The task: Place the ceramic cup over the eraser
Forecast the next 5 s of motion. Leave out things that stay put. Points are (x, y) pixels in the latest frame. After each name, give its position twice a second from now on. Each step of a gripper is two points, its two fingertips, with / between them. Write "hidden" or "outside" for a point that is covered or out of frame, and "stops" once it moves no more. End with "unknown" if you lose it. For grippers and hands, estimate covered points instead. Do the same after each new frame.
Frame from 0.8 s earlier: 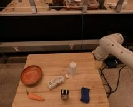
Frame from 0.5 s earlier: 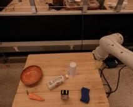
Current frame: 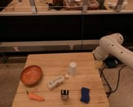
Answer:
robot gripper with yellow fingers: (97, 69)/(95, 65) (94, 69)/(92, 65) (92, 70)/(89, 65) (90, 70)/(87, 65) (87, 70)/(84, 64) (85, 70)/(81, 64) (83, 70)/(79, 64) (80, 70)/(76, 64) (78, 71)/(73, 64) (77, 71)/(72, 64) (77, 71)/(72, 64)

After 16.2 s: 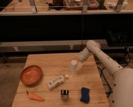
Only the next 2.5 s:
robot gripper with yellow fingers: (78, 70)/(71, 63) (77, 70)/(70, 63) (77, 69)/(70, 62) (79, 68)/(69, 59) (77, 69)/(69, 62) (78, 67)/(69, 59)

